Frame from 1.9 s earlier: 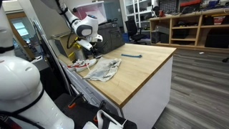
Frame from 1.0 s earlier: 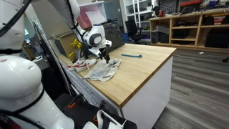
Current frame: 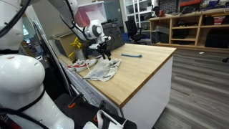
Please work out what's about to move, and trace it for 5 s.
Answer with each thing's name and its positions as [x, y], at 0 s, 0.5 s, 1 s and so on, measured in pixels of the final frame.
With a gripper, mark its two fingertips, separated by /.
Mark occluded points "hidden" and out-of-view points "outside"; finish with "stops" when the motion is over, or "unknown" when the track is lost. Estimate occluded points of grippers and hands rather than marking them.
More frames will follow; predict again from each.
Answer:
gripper: [110, 60]/[105, 59] [114, 64]/[109, 63] [113, 65]/[111, 65] [110, 61]/[110, 61] [106, 58]/[106, 58] [102, 58]/[101, 58] [103, 59]/[99, 57] [103, 58]/[97, 56] [100, 61]/[94, 58] [98, 62]/[91, 60] [101, 58]/[94, 57]

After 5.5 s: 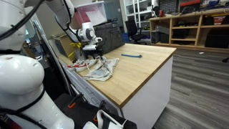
gripper: [102, 59]/[95, 59] [103, 60]/[100, 60] [100, 58]/[100, 58] [98, 58]/[96, 58] [102, 56]/[96, 55] [109, 56]/[103, 54] [111, 60]/[106, 58] [107, 60]/[106, 60] [107, 61]/[107, 61] [110, 61]/[110, 61] [115, 60]/[115, 60]

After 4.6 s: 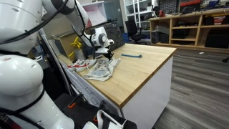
off-white patterned cloth: [103, 69] [107, 68] [111, 67] [115, 67] [118, 69] [119, 71] [118, 72] [118, 72] [118, 72] [118, 72] [116, 71]
gripper: [111, 61]/[111, 61] [116, 60]/[116, 60] [123, 59]/[123, 59] [129, 59]/[129, 59] [134, 62]/[134, 62] [135, 70]/[135, 70] [128, 75]/[128, 75] [125, 72]/[125, 72] [126, 73]/[126, 73] [130, 70]/[130, 70] [124, 67]/[123, 67]

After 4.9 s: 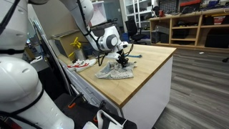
gripper: [126, 67]/[124, 67] [124, 69]/[119, 68] [121, 69]/[121, 69] [120, 70]/[120, 70] [127, 70]/[127, 70] [130, 69]/[130, 69] [136, 69]/[130, 69] [138, 68]/[130, 68] [137, 62]/[129, 63] [126, 59]/[118, 59] [108, 64]/[101, 61]

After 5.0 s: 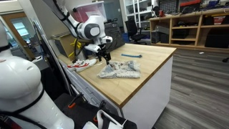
off-white patterned cloth: [120, 70] [120, 70] [120, 70] [120, 70] [120, 70] [119, 70] [116, 70] [112, 70] [107, 70] stops
gripper: [108, 64]/[101, 61] [104, 71]/[98, 67] [104, 71]/[96, 68] [104, 69]/[96, 68] [107, 69]/[99, 69] [106, 70]/[102, 70] [101, 70]/[101, 70] [91, 71]/[91, 71] [91, 69]/[91, 69] [95, 65]/[95, 65] [97, 63]/[97, 63]

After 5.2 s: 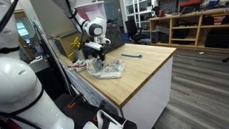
off-white patterned cloth: [107, 70] [107, 69] [109, 68] [111, 68] [112, 67] [112, 66] [113, 66] [114, 65] [115, 68] stops
gripper: [98, 62]/[98, 62] [100, 60]/[100, 60] [103, 60]/[103, 60] [107, 59]/[107, 59] [110, 57]/[110, 57] [111, 57]/[111, 57] [110, 53]/[110, 53] [113, 51]/[113, 51] [118, 59]/[116, 58] [120, 61]/[113, 57] [112, 55]/[104, 50]

